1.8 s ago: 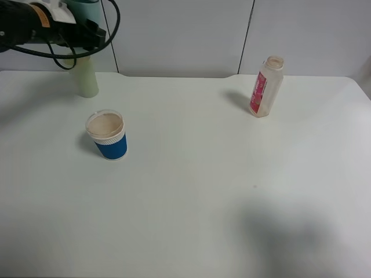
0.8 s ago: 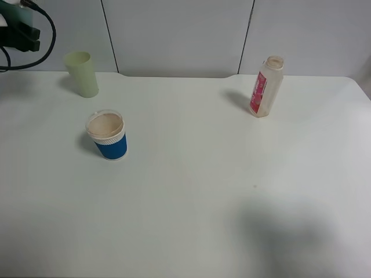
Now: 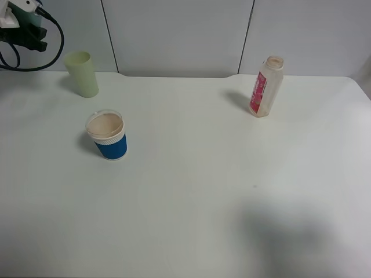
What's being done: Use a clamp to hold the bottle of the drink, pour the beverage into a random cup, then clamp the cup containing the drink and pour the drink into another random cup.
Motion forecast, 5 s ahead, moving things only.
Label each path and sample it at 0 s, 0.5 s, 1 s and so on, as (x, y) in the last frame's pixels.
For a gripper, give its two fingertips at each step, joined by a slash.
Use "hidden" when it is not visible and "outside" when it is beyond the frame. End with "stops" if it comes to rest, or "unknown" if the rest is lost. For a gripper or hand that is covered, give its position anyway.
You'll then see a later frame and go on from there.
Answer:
teal cup: (25, 22) (26, 31) (35, 32) (41, 35) (43, 36) (43, 36) (43, 36) (44, 37) (46, 39) (48, 40) (46, 42)
black robot gripper: (46, 39)/(26, 24) (45, 50)/(28, 33) (52, 53)/(39, 35) (56, 57)/(45, 38) (57, 59)/(47, 39) (56, 59)/(47, 38) (56, 59)/(47, 38) (56, 60)/(49, 39) (56, 62)/(50, 40) (57, 64)/(52, 42) (54, 66)/(51, 43)

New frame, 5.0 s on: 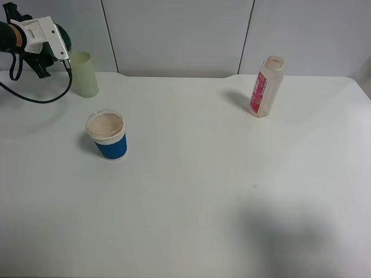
teal cup: (46, 42) (46, 42) (46, 40) (45, 38) (45, 38) (45, 39) (45, 37) (50, 37) (50, 38) (50, 37) (48, 31)
black robot gripper: (54, 66)/(51, 43) (52, 68)/(51, 43) (50, 67)/(50, 41) (48, 65)/(49, 39) (46, 65)/(50, 38) (45, 66)/(50, 39) (44, 65)/(50, 37) (47, 64)/(56, 37) (45, 64)/(57, 37) (42, 63)/(57, 37) (37, 56)/(56, 31)

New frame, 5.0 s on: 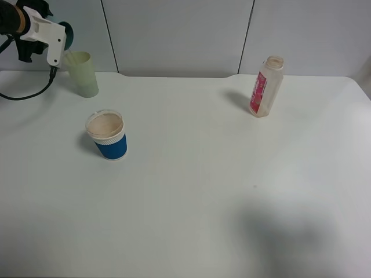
teal cup: (48, 31) (50, 30) (52, 29) (44, 25) (22, 25) (16, 37) (20, 52) (22, 67) (25, 78) (38, 98) (45, 101)
black robot gripper: (37, 56)/(56, 31) (40, 55)/(58, 29) (45, 55)/(58, 29) (49, 49)/(48, 26) (37, 45)/(23, 27) (36, 55)/(16, 38) (43, 68)/(18, 53) (48, 82)/(16, 68) (50, 92)/(17, 81) (60, 108)/(28, 99) (66, 112)/(34, 102)

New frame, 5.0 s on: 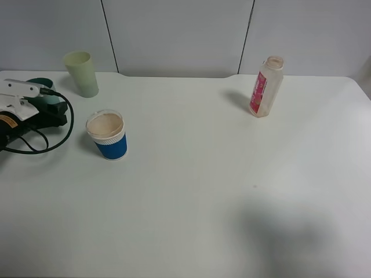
black robot gripper: (66, 112)/(34, 103) (69, 110)/(37, 101) (71, 108)/(37, 100) (72, 105)/(35, 100) (74, 103)/(32, 100) (71, 91)/(30, 87) (66, 67)/(27, 63) (45, 36)/(11, 31) (30, 11)/(1, 7) (31, 6)/(1, 2) (18, 15)/(1, 8)

